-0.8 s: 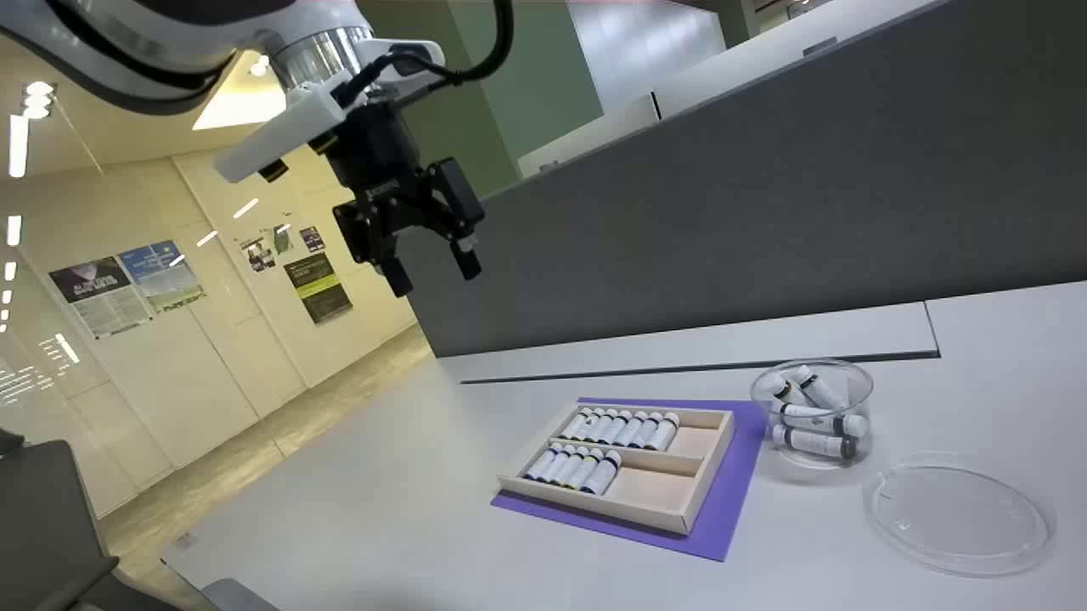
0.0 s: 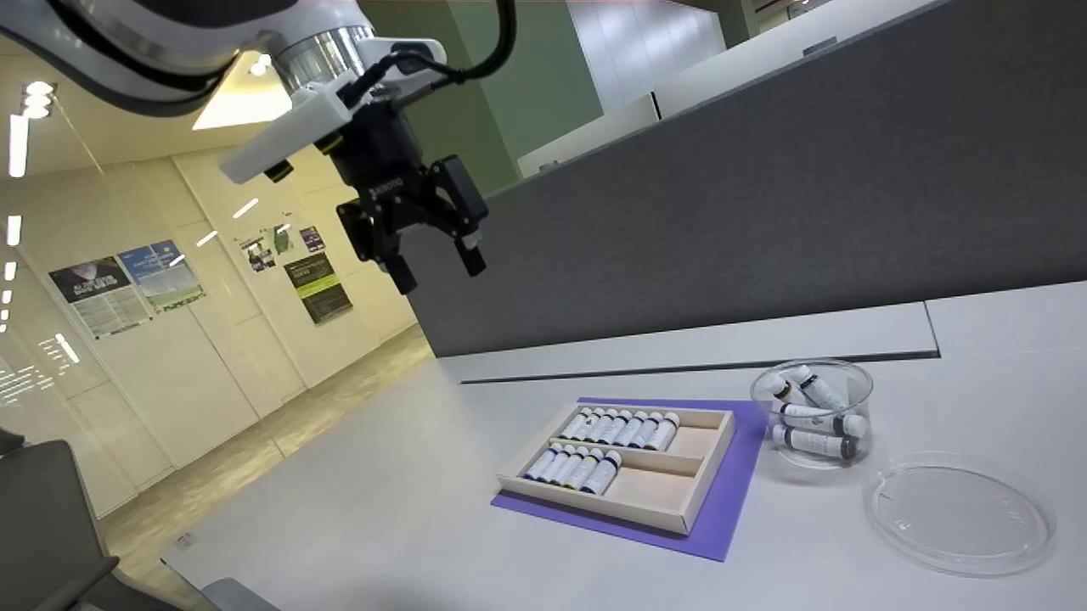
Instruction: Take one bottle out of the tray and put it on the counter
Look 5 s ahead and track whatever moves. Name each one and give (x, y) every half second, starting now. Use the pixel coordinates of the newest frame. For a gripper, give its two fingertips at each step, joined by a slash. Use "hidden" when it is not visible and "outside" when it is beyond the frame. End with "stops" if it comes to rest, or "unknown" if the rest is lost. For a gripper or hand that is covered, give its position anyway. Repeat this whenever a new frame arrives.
black two-finger gripper: (408, 292)/(477, 273) (463, 305)/(531, 289) (513, 354)/(581, 344) (535, 395)/(604, 390) (544, 411)/(616, 408) (555, 425)/(628, 423) (577, 451)/(650, 453) (590, 468)/(663, 470) (588, 474)/(661, 474) (583, 476)/(656, 475) (586, 480)/(653, 480)

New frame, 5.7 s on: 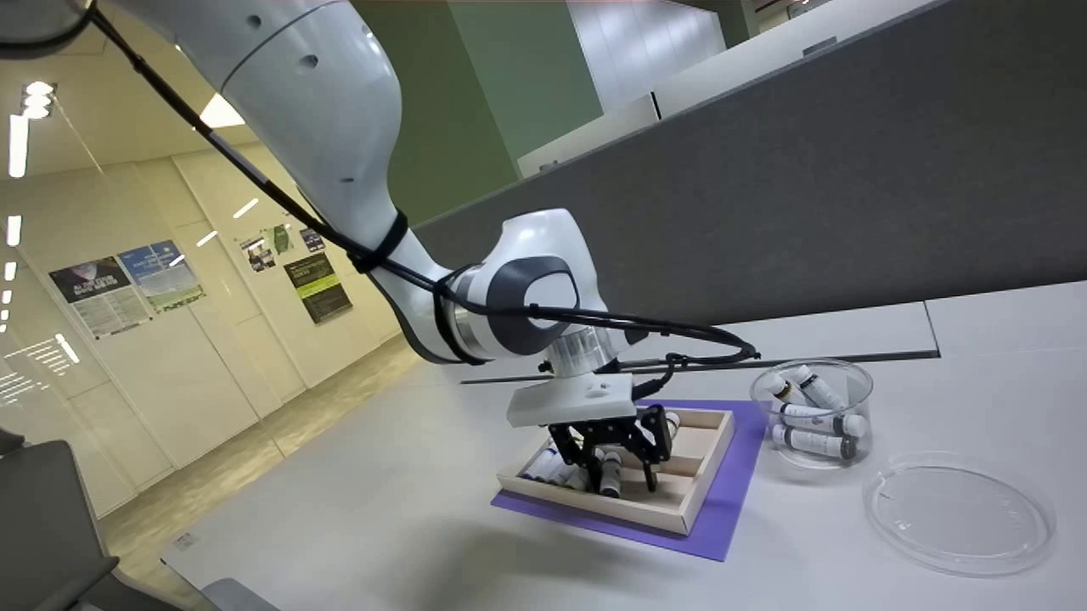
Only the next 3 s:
small white bottle with dark ends: (610, 474) (634, 475) (635, 453) (719, 449) (858, 494) (980, 528) hidden
black two-finger gripper: (596, 487)/(652, 489) (620, 482)/(649, 484) (623, 455)/(652, 457) (707, 449)/(740, 453) (839, 492)/(888, 503) (954, 526)/(1019, 541) outside

